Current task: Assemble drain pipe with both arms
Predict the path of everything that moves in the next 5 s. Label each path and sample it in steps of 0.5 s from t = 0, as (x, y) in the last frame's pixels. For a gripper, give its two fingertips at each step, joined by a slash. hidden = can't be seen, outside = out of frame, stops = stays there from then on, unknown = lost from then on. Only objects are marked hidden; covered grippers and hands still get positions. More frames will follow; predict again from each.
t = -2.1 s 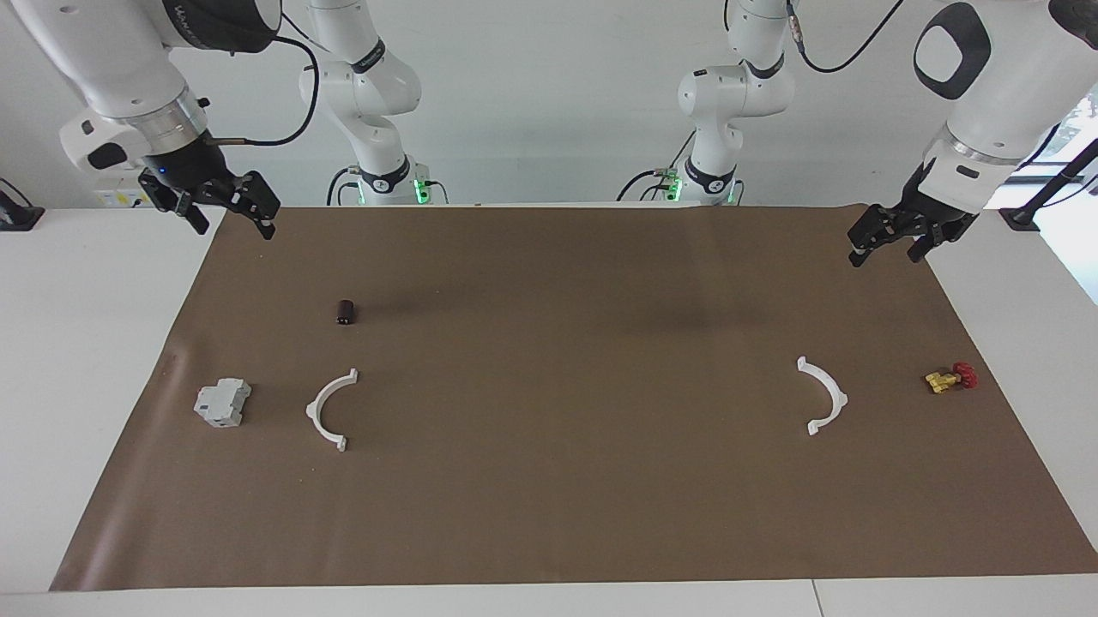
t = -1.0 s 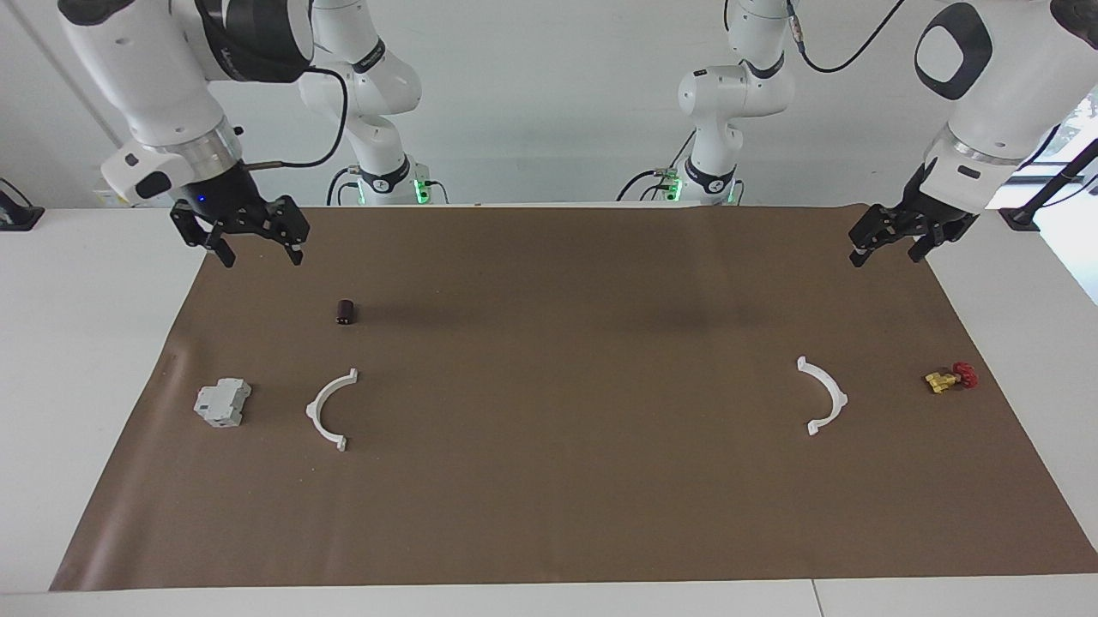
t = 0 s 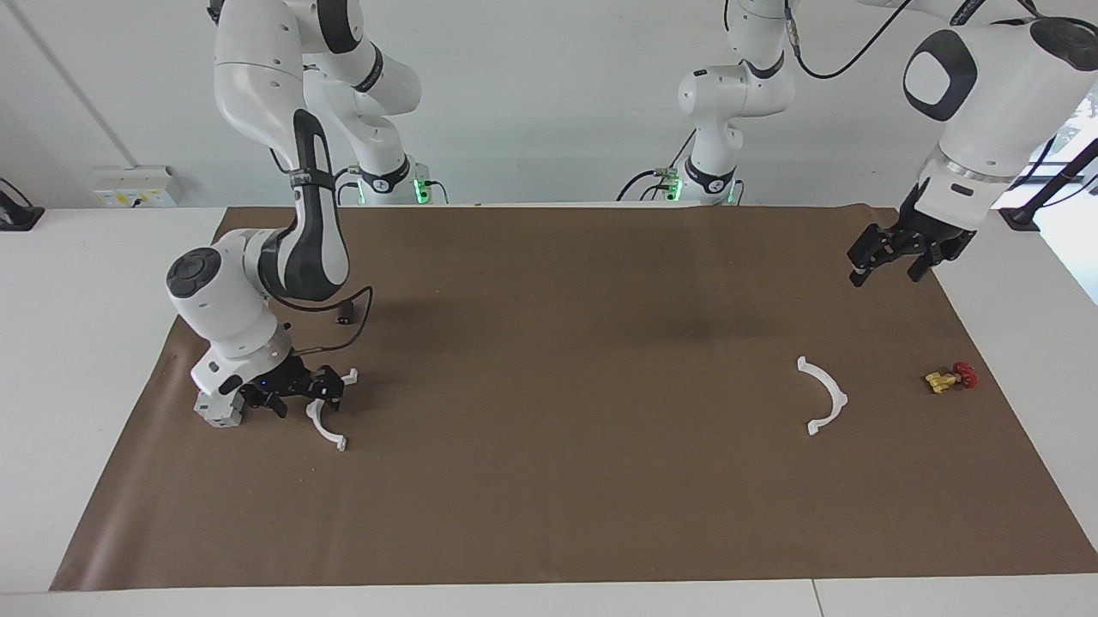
white half-ring pipe clamp: (329, 408) (329, 408) (329, 408) (331, 407) (338, 403) (365, 394) (459, 377) (565, 359) (573, 370) (569, 383) (571, 386)
white half-ring pipe clamp: (825, 396) (825, 396) (825, 396) (825, 396) (825, 396) (826, 396) (828, 396) (832, 376) (786, 374) (746, 375) (722, 373)
robot's left gripper: (860, 282)/(914, 277) (846, 334)/(897, 330) (842, 369)/(890, 366) (827, 397)/(871, 395) (825, 399)/(870, 402) (831, 403)/(857, 405) (844, 404)/(855, 405) (850, 381)/(862, 381) (802, 380)/(813, 380) (753, 378)/(764, 378) (742, 377)/(753, 377)
robot's right gripper: (284, 413)/(334, 408) (295, 416)/(338, 411) (297, 416)/(334, 410) (301, 414)/(334, 408) (313, 414)/(324, 412) (338, 402)/(349, 400) (435, 382)/(446, 381) (548, 363)/(559, 362) (546, 379)/(556, 378) (549, 385)/(559, 384) (541, 392)/(567, 389)

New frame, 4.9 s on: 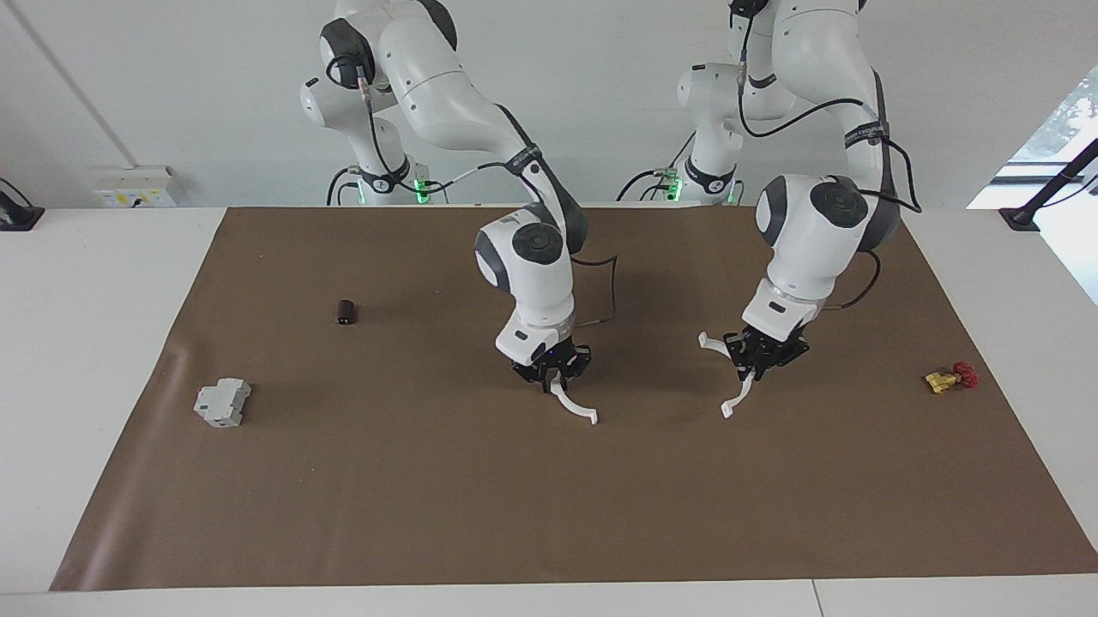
white half-ring pipe clamp: (729, 374) (700, 373) (658, 376) (624, 382) (613, 383) stops
robot's left gripper: (745, 378)/(755, 377) (727, 377)/(738, 376) (675, 379)/(686, 378) (636, 387)/(646, 386) (627, 388)/(638, 387) (621, 385)/(631, 385) (620, 386)/(631, 386) (620, 386)/(631, 386) (619, 386)/(629, 385) (618, 385)/(628, 384) (607, 384)/(638, 382)
robot's right gripper: (546, 390)/(562, 388) (501, 397)/(543, 391) (379, 354)/(427, 351) (259, 272)/(320, 272) (244, 240)/(304, 239) (245, 244)/(304, 244) (243, 244)/(302, 244) (241, 248)/(300, 248) stops

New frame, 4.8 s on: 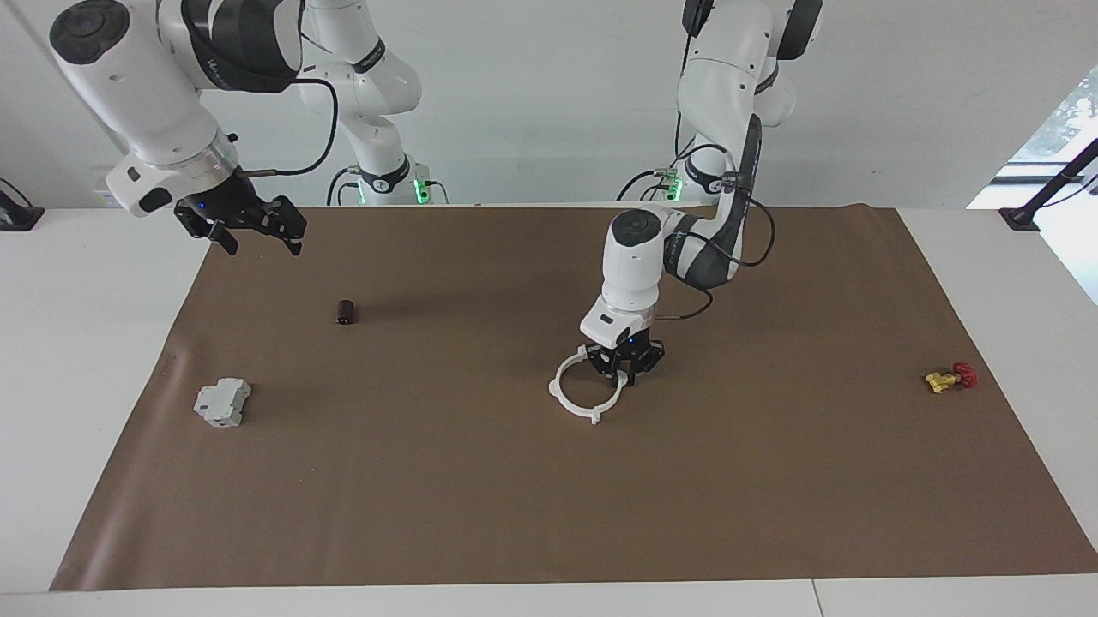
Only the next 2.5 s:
robot's left gripper: (615, 385)/(630, 384) (616, 382)/(663, 377) (700, 372)/(748, 363) (789, 331)/(839, 326) (868, 287)/(921, 280) (884, 263)/(937, 259)
robot's right gripper: (235, 249)/(294, 250) (233, 252)/(292, 253) (214, 232)/(276, 234) stops

